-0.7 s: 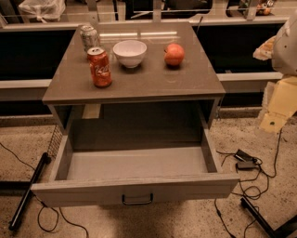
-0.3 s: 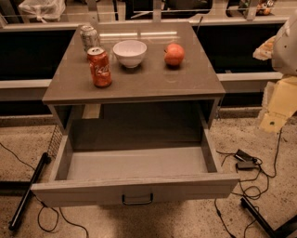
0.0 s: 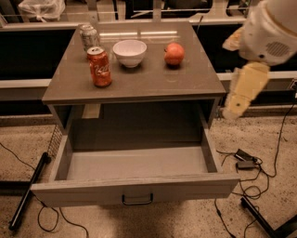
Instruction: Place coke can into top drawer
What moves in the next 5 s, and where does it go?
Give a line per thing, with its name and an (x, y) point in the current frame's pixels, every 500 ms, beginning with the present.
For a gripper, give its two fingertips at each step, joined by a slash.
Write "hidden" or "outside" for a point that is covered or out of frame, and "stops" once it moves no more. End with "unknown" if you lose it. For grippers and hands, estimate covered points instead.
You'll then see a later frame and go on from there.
robot gripper with yellow fingers: (228, 116)/(224, 46) (176, 89)/(168, 28) (154, 78)/(152, 21) (147, 76)/(154, 20) (141, 73)/(156, 19) (123, 69)/(142, 22) (105, 66)/(128, 25) (90, 64)/(115, 29) (83, 68)/(105, 36) (79, 69)/(94, 44) (83, 63)/(91, 42)

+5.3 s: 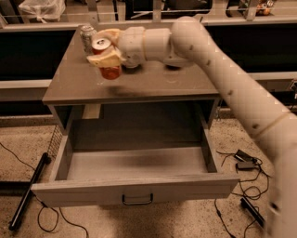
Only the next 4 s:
red coke can: (106, 59) (121, 82) (139, 107) (150, 117) (149, 117) (153, 127) (155, 134) (156, 138) (162, 146)
robot gripper with yellow fingers: (88, 59)/(93, 37) (102, 86)/(107, 59) (122, 112)/(126, 86) (134, 121)/(138, 98) (135, 120)/(138, 99) (140, 130)/(142, 111) (142, 138)/(144, 117) (144, 143)/(146, 121) (148, 155)/(151, 115)

